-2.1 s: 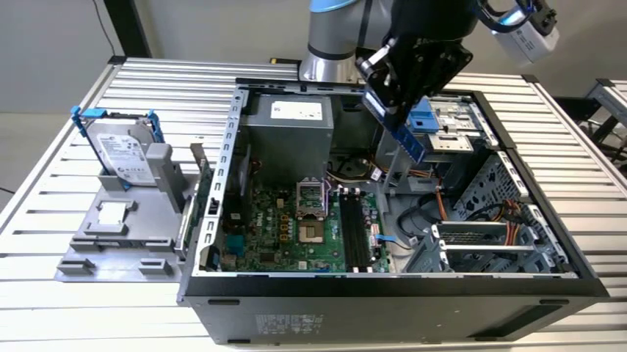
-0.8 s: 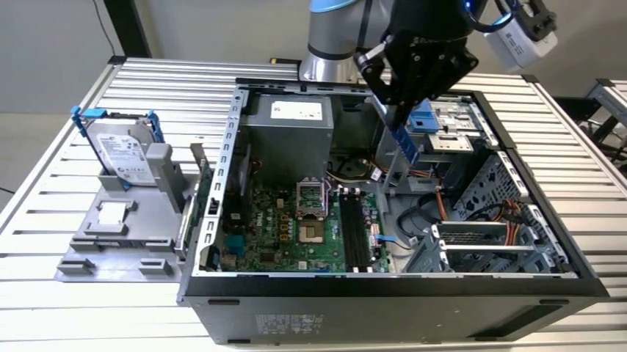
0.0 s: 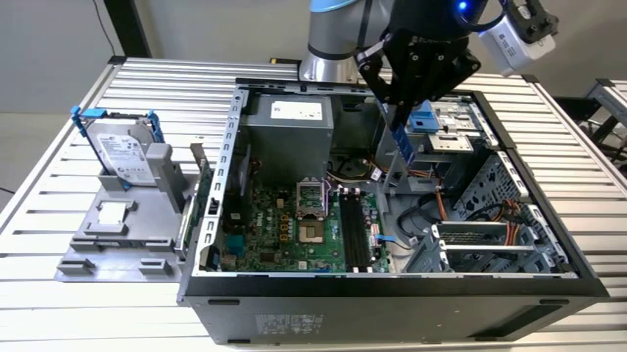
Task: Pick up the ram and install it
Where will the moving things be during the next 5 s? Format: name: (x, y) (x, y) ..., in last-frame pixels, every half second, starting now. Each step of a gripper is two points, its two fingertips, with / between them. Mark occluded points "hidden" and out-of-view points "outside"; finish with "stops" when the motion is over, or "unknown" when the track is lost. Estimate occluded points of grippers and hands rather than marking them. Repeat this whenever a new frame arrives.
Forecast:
RAM stick: (395, 126) (395, 126) (395, 128) (397, 131) (399, 135) (400, 140) (401, 143) (402, 146) (402, 150) (400, 153) (398, 157)
gripper: (395, 125)/(395, 125) (395, 125)/(395, 125) (395, 127)/(395, 127) (397, 131)/(397, 131) (399, 135)/(399, 135) (400, 138)/(400, 138) (401, 142)/(401, 142) (402, 146)/(402, 146) (402, 149)/(402, 149) (400, 153)/(400, 153) (398, 158)/(398, 158)

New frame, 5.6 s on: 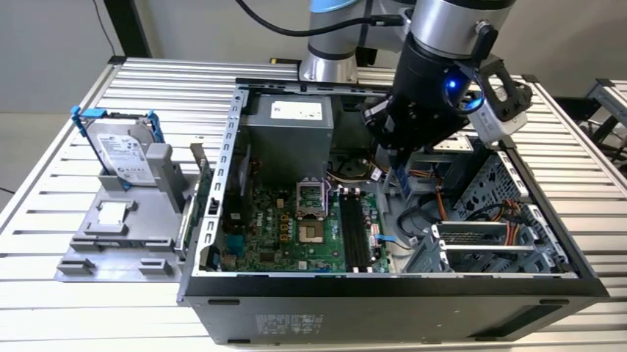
RAM stick: (396, 161) (394, 168) (391, 173) (387, 179) (384, 184) (382, 189) (379, 194) (376, 198) (376, 200) (374, 202) (373, 206)
gripper: (396, 163)/(396, 163) (394, 168)/(394, 168) (392, 172)/(392, 172) (388, 177)/(388, 177) (384, 181)/(384, 181) (382, 186)/(382, 186) (379, 191)/(379, 191) (377, 196)/(377, 196) (377, 198)/(377, 198) (376, 202)/(376, 202) (375, 207)/(375, 207)

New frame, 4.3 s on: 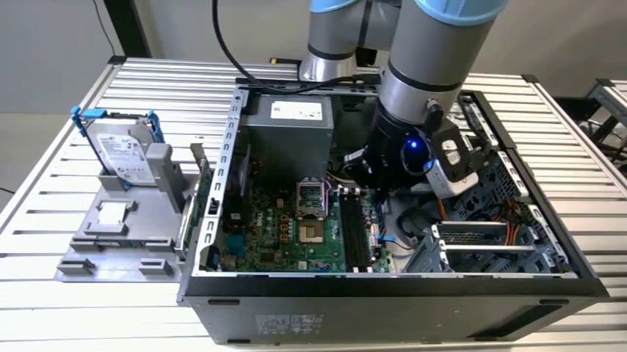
RAM stick: (375, 200) (373, 204) (372, 208) (370, 212) (369, 216) (369, 218) (368, 221) stops
gripper: (376, 199)/(376, 199) (375, 205)/(375, 205) (374, 210)/(374, 210) (370, 212)/(370, 212) (370, 216)/(370, 216) (370, 220)/(370, 220) stops

